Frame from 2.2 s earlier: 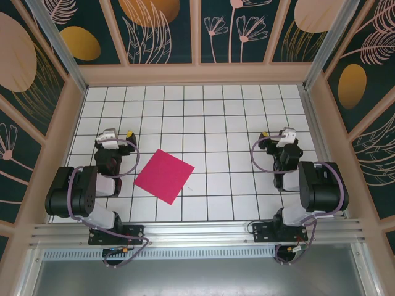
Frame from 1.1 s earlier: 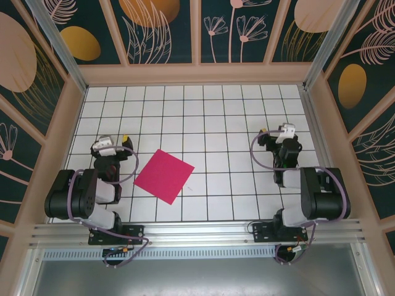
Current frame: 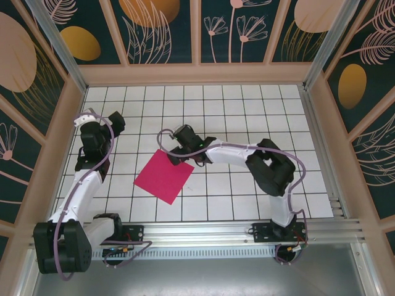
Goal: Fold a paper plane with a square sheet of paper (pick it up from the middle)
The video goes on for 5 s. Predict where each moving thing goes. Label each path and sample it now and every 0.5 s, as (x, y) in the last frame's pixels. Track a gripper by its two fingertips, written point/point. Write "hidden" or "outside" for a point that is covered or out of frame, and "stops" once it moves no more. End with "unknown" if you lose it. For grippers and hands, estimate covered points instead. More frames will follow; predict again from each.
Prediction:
red square sheet of paper: (164, 176) (170, 171) (195, 150) (212, 142) (212, 142) (212, 142) (211, 141) (200, 141) (190, 135) stops
robot's left gripper: (96, 126)/(114, 114) (97, 130)/(115, 118) (98, 132)/(117, 120) (102, 132)/(119, 120) (106, 133)/(123, 122) (108, 135)/(125, 123) (110, 135)/(126, 124) (127, 135)/(138, 126) (159, 143)/(166, 134) (174, 139)/(177, 133) (178, 136)/(178, 135)
robot's right gripper: (174, 155)/(190, 143) (176, 161)/(190, 147) (219, 139)/(237, 134) (214, 130)/(234, 129) (207, 140)/(225, 137) (207, 141)/(224, 138) (209, 140)/(223, 137) (201, 140)/(204, 140) (193, 131)/(195, 132) stops

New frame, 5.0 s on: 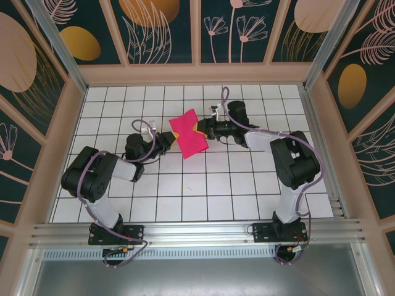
red square sheet of paper: (189, 134) (194, 142) (197, 145) (200, 147) (201, 148) (203, 150) stops
robot's left gripper: (178, 136)/(178, 135) (182, 138)/(182, 138) (184, 140)/(184, 140) (191, 141)/(192, 141) (196, 145)/(196, 144) (195, 146)/(196, 146) (190, 147)/(195, 143) (185, 144)/(192, 140) (182, 143)/(189, 139) (185, 145)/(192, 141) (189, 145)/(195, 141)
robot's right gripper: (193, 129)/(195, 131) (197, 139)/(200, 143) (200, 144)/(208, 149) (203, 145)/(213, 149) (208, 147)/(218, 150) (205, 149)/(214, 151) (208, 151)/(214, 152) stops

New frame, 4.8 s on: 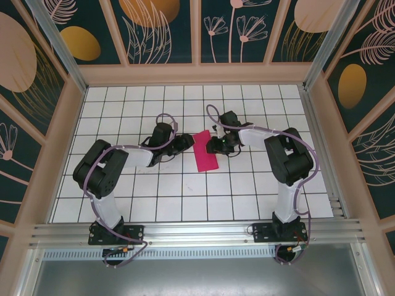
robot's left gripper: (187, 145)/(194, 141) (193, 145)/(196, 143) (197, 146)/(199, 145) stops
robot's right gripper: (208, 152)/(214, 152) (208, 152)/(214, 152) (208, 152)/(214, 153) (208, 152)/(215, 153) (206, 151)/(215, 152) (209, 140)/(214, 141) (205, 148)/(207, 149) (209, 153)/(211, 153) (209, 154)/(211, 154) (211, 158)/(213, 158) (214, 163)/(216, 163)

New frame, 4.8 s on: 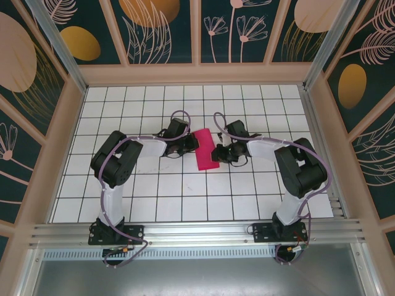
robot's right gripper: (212, 159)/(214, 159) (214, 163)/(217, 163) (215, 165)/(218, 165) (208, 145)/(210, 146) (210, 145)/(212, 146) (209, 141)/(210, 141) (207, 139)/(209, 140) (208, 138)/(210, 139) (207, 133)/(208, 134) stops

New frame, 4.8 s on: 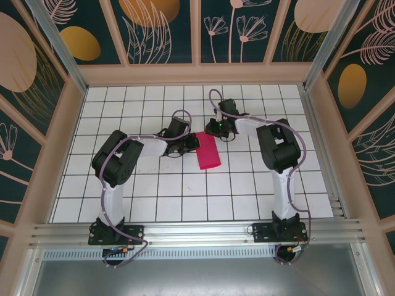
red square sheet of paper: (207, 149) (207, 149) (207, 149) (199, 158) (196, 161) stops
robot's left gripper: (197, 146)/(198, 146) (198, 146)/(198, 146) (197, 145)/(198, 145) (190, 153)/(191, 153) (187, 157)/(187, 157) (200, 140)/(200, 139) (198, 145)/(198, 145) stops
robot's right gripper: (207, 132)/(209, 132) (208, 131)/(209, 132) (216, 128)/(218, 129) (208, 145)/(211, 145) (202, 157)/(203, 157) (202, 157)/(203, 157) (202, 157)/(203, 157) (201, 158)/(202, 158) (204, 164)/(205, 164) (205, 174)/(206, 174) (209, 182)/(210, 182)

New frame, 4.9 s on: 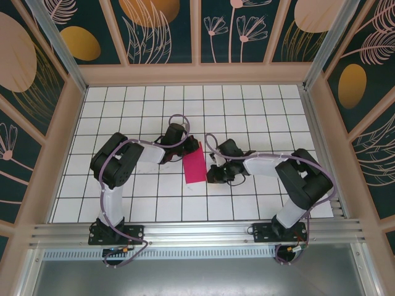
red square sheet of paper: (194, 163) (194, 163) (194, 163) (198, 162) (204, 162) (207, 162) stops
robot's left gripper: (197, 145)/(197, 145) (194, 139)/(197, 138) (177, 148)/(181, 145) (188, 156)/(192, 154) (202, 170)/(204, 169) (200, 175)/(201, 175) (201, 174)/(201, 174) (201, 174)/(201, 174) (201, 174)/(202, 174) (193, 153)/(204, 151) (162, 144)/(181, 138)
robot's right gripper: (208, 181)/(209, 181) (208, 153)/(209, 153) (192, 145)/(193, 145) (211, 146)/(213, 146) (215, 151)/(216, 151) (212, 163)/(212, 163) (216, 163)/(216, 163) (225, 157)/(225, 157) (235, 152)/(235, 152) (228, 144)/(235, 147) (215, 148)/(224, 151)

